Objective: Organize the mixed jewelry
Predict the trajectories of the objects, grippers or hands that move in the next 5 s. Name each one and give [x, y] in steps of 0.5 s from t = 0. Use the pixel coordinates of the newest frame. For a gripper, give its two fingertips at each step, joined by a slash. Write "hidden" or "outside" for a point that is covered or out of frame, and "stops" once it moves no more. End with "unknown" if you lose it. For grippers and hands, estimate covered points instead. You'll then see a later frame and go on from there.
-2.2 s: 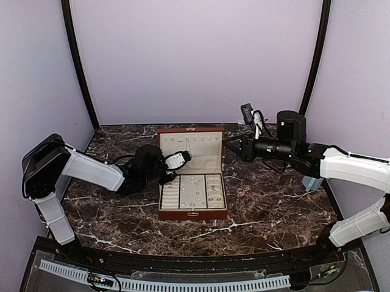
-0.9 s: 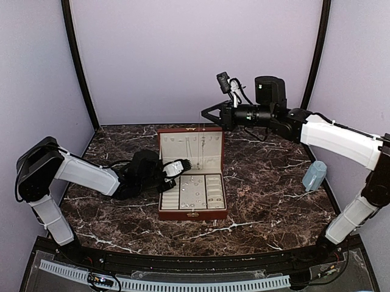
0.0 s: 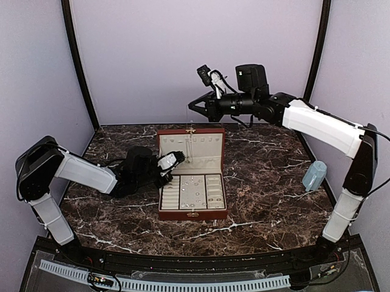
thin pendant necklace: [190, 136] [186, 134] [186, 134] [186, 135] [187, 137] [189, 137] [191, 134] [194, 132] [196, 132] [197, 133] [197, 136]
robot's left gripper: [173, 165]/[174, 166] [171, 156]/[176, 164] [171, 156]/[177, 166] [173, 159]/[178, 168] [175, 155]/[181, 166] [177, 157]/[182, 168] [178, 161]/[181, 167] [180, 145]/[187, 155] [155, 136]/[169, 142] [152, 144]/[160, 145] [161, 141]/[162, 141]
robot's right gripper: [189, 107]/[189, 107] [185, 104]/[185, 104] [184, 104]/[184, 104] [184, 105]/[184, 105] [184, 108]/[184, 108] [187, 106]/[187, 106] [187, 104]/[187, 104] [195, 101]/[195, 101] [196, 102]/[196, 102] [195, 103]/[195, 103] [198, 107]/[198, 106]

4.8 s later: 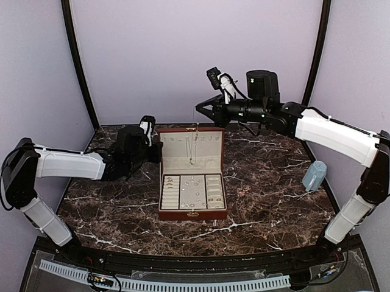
red-brown jewelry box: [192, 175] [186, 181] stops
thin pendant necklace: [195, 136] [202, 134] [196, 136] [197, 138] [198, 140] [199, 142] [201, 142] [198, 142] [200, 143] [198, 139] [196, 136]
robot's left gripper: [158, 143]/[161, 143] [170, 139]/[171, 140] [164, 134]/[176, 141] [172, 151]/[181, 167] [184, 158]/[187, 175] [186, 158]/[188, 174] [185, 156]/[188, 172] [185, 159]/[187, 172] [185, 161]/[186, 168] [185, 164]/[185, 164] [184, 166]/[184, 167]

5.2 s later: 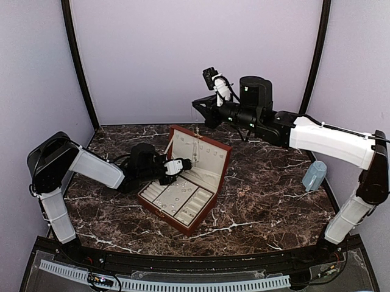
thin pendant necklace: [196, 134] [187, 138] [185, 142] [184, 146] [185, 151] [185, 154] stops
robot's right gripper: [193, 104]/[193, 104] [186, 109]/[186, 109] [183, 111]/[183, 111] [182, 118]/[182, 118] [181, 126]/[181, 126] [184, 130]/[184, 130] [185, 140]/[186, 140] [185, 137]/[185, 137] [187, 139]/[187, 138] [185, 140]/[188, 138] [183, 141]/[187, 138]

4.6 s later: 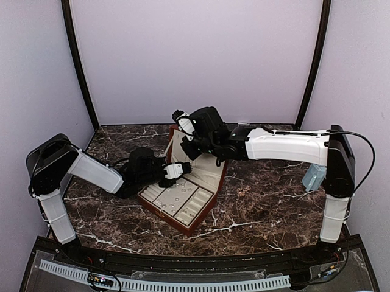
small gold chain: [242, 192] [242, 192] [242, 192] [242, 192] [242, 192] [242, 192] [242, 192] [242, 192] hidden hidden [232, 228]
robot's left gripper: [183, 167]/[183, 168] [183, 167]/[183, 167] [179, 165]/[182, 174] [174, 149]/[181, 165] [150, 116]/[166, 130] [131, 121]/[147, 126] [128, 120]/[144, 125] [128, 122]/[143, 126] stops
robot's right gripper: [185, 141]/[188, 138] [183, 141]/[187, 138] [180, 128]/[185, 124] [180, 129]/[187, 125] [230, 118]/[238, 117] [244, 164]/[252, 163] [243, 182]/[251, 181] [236, 187]/[241, 186] [236, 189]/[240, 188] [235, 191]/[237, 191] [229, 225]/[231, 225]

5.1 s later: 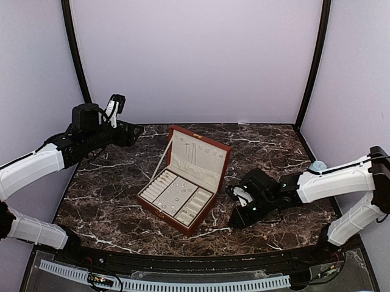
red-brown jewelry box: [186, 181] [186, 181] [186, 181] [186, 181] [186, 181] [181, 182] [178, 183] stops
small gold chain: [232, 228] [235, 219] [234, 214] [233, 214] [233, 214] [232, 217] stops
robot's right gripper: [229, 224]/[232, 223] [239, 207]/[245, 206] [235, 206]/[239, 206] [233, 204]/[236, 203] [234, 204]/[238, 203] [226, 206]/[229, 205] [224, 211]/[229, 210] [230, 208]/[235, 207] [230, 210]/[233, 208] [226, 209]/[229, 208] [228, 210]/[230, 209]

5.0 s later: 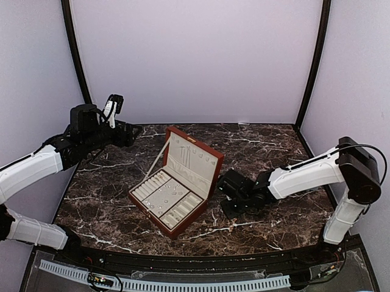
small gold chain: [232, 220] [232, 220] [233, 211] [233, 211] hidden hidden hidden hidden [241, 207] [243, 205] [246, 203]
robot's left gripper: [125, 124]/[141, 128] [124, 124]/[140, 130] [160, 133]/[174, 146] [196, 162]/[208, 175] [191, 153]/[205, 166] [185, 156]/[200, 168] [184, 155]/[199, 166] [186, 156]/[201, 166] [200, 163]/[213, 176] [224, 189]/[232, 202] [236, 198]/[243, 210]
robot's right gripper: [227, 210]/[229, 209] [228, 206]/[229, 206] [236, 193]/[236, 193] [238, 196]/[240, 195] [232, 213]/[239, 211] [233, 215]/[236, 214] [240, 209]/[240, 209] [245, 201]/[245, 201] [244, 196]/[244, 196] [244, 192]/[244, 192] [247, 192]/[247, 192]

